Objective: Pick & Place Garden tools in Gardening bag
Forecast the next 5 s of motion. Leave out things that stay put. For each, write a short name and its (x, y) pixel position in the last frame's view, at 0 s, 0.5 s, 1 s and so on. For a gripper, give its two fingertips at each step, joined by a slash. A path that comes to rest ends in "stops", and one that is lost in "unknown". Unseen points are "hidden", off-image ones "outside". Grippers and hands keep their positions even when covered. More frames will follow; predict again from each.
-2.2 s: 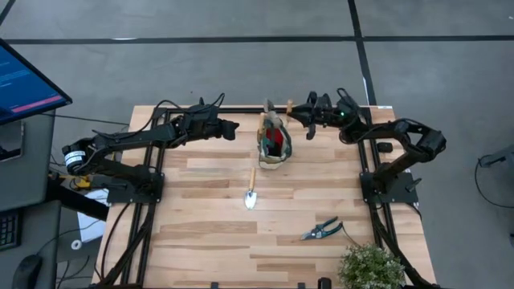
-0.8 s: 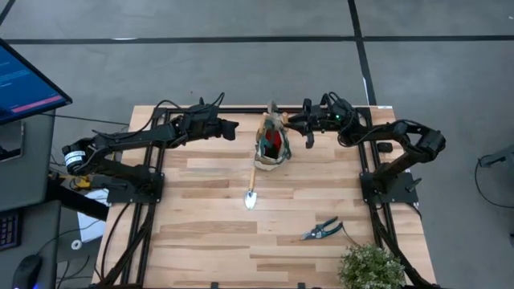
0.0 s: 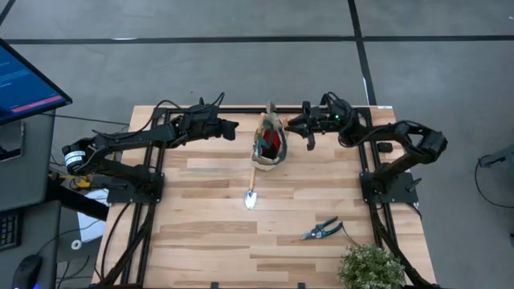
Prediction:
robot's left gripper: (238, 121)/(238, 121) (237, 121)/(238, 121) (238, 121)/(238, 121) (238, 121)/(238, 121) (238, 121)/(238, 121) (238, 121)/(238, 121) (238, 121)/(238, 121) (238, 121)/(238, 121) (238, 121)/(238, 121) (238, 122)/(238, 122) (230, 153)/(230, 153)
robot's right gripper: (283, 126)/(283, 124) (282, 126)/(281, 123) (284, 125)/(284, 122) (281, 128)/(281, 126) (280, 127)/(280, 125) (277, 128)/(277, 126) (275, 132)/(275, 129) (275, 131)/(275, 125) (277, 127)/(277, 119) (281, 120)/(281, 117) (301, 117)/(302, 115)

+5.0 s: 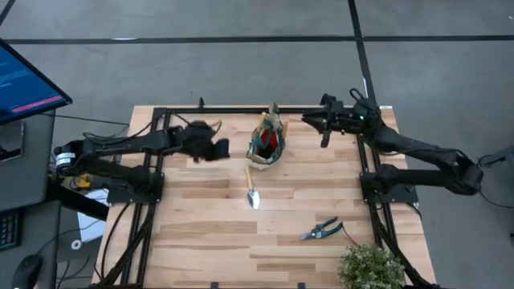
robot's left gripper: (230, 153)/(230, 153) (241, 181)/(244, 180) (240, 182)/(251, 181) (246, 181)/(256, 180) (245, 183)/(254, 183) (248, 181)/(248, 181) (234, 176)/(234, 176) (240, 170)/(241, 170) (238, 202)/(241, 202) (241, 190)/(244, 190) (253, 179)/(258, 181)
robot's right gripper: (301, 117)/(302, 115) (300, 130)/(301, 127) (299, 137)/(301, 131) (299, 137)/(301, 132) (298, 141)/(300, 135) (297, 147)/(298, 142) stops

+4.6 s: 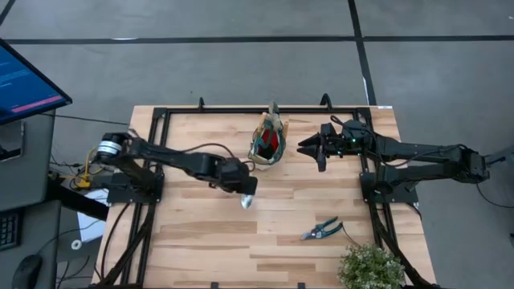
wooden-handled metal trowel: (248, 189) (248, 189) (248, 189) (249, 188) (248, 189) (245, 192) (247, 163) (249, 135) (251, 120) (252, 125) (253, 130)
robot's left gripper: (243, 188)/(246, 189) (258, 178)/(264, 180) (252, 169)/(262, 173) (245, 179)/(256, 182) (245, 182)/(248, 183) (248, 185)/(251, 186) (245, 176)/(247, 177) (243, 103)/(245, 105) (246, 122)/(247, 125) (239, 124)/(240, 127) (250, 119)/(250, 122)
robot's right gripper: (296, 149)/(298, 144) (296, 150)/(298, 145) (298, 157)/(298, 152) (298, 157)/(298, 152) (298, 157)/(298, 152) (298, 157)/(298, 152) (298, 157)/(298, 152) (297, 141)/(298, 136) (298, 132)/(300, 127) (298, 130)/(300, 126) (291, 132)/(293, 129)

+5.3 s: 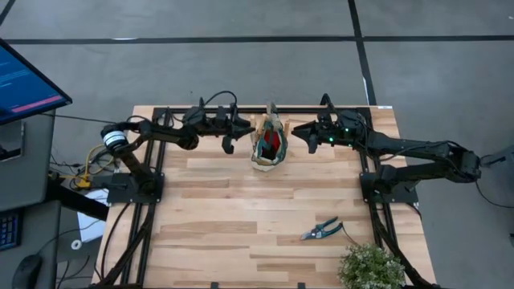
wooden-handled metal trowel: (253, 132) (254, 134) (255, 136) (248, 130) (243, 108) (233, 88) (227, 81) (232, 81) (237, 83) (239, 84) (245, 85)
robot's left gripper: (253, 124)/(253, 127) (257, 131)/(256, 134) (257, 130)/(256, 133) (247, 121)/(247, 124) (244, 98)/(245, 100) (227, 78)/(228, 79) (219, 72)/(219, 72) (220, 73)/(220, 73) (230, 75)/(230, 75) (230, 76)/(230, 76) (233, 79)/(233, 79)
robot's right gripper: (291, 131)/(293, 128) (290, 133)/(292, 130) (290, 133)/(292, 130) (289, 122)/(291, 118) (262, 118)/(267, 110) (250, 111)/(256, 102) (247, 100)/(253, 91) (242, 101)/(248, 91) (243, 101)/(248, 93) (247, 95)/(247, 95) (252, 96)/(252, 96)

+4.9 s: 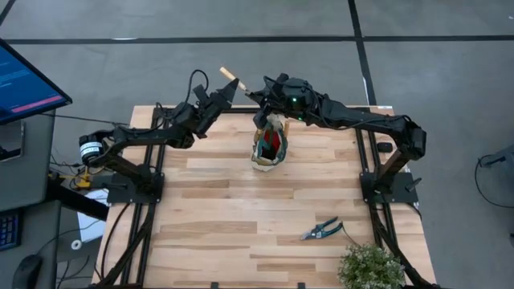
wooden-handled metal trowel: (240, 85) (272, 94) (319, 136) (307, 162) (289, 152) (278, 147) (278, 149) (278, 149) (276, 148) (273, 146) (271, 144)
robot's left gripper: (232, 78)/(232, 78) (241, 86)/(240, 88) (248, 99)/(248, 102) (248, 99)/(248, 101) (240, 93)/(240, 94) (232, 88)/(232, 90) (231, 109)/(233, 109) (232, 141)/(232, 141) (234, 144)/(234, 144) (240, 148)/(240, 148) (244, 149)/(244, 149)
robot's right gripper: (249, 96)/(249, 96) (277, 94)/(277, 94) (319, 148)/(319, 148) (319, 162)/(319, 162) (300, 144)/(300, 144) (295, 145)/(295, 145) (290, 144)/(290, 144) (290, 149)/(290, 149) (291, 145)/(291, 145) stops

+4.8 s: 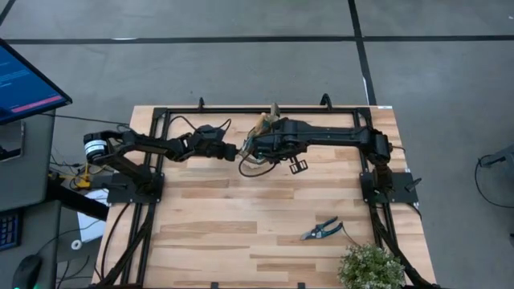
canvas gardening bag: (263, 140) (263, 140) (263, 140) (263, 140) (263, 140) (263, 140) (263, 140) (263, 140) (263, 140) (272, 141) (275, 141)
wooden-handled metal trowel: (271, 144) (269, 144) (269, 145) (268, 145) (278, 140) (299, 140) (290, 150) (282, 150) (283, 149) (291, 151) (294, 150)
robot's left gripper: (243, 151)/(243, 151) (244, 149)/(244, 149) (245, 147)/(245, 147) (245, 146)/(245, 146) (244, 145)/(244, 145) (244, 144)/(244, 144) (243, 143)/(243, 143) (242, 141)/(242, 141) (239, 145)/(239, 146) (258, 161)/(258, 161) (260, 158)/(260, 158)
robot's right gripper: (289, 145)/(289, 145) (289, 145)/(289, 145) (289, 146)/(288, 145) (284, 149)/(281, 143) (276, 146)/(276, 133) (296, 134)/(297, 133) (297, 141)/(297, 141) (278, 140)/(278, 140) (286, 126)/(286, 126) (316, 133)/(316, 133) (329, 182)/(331, 174)

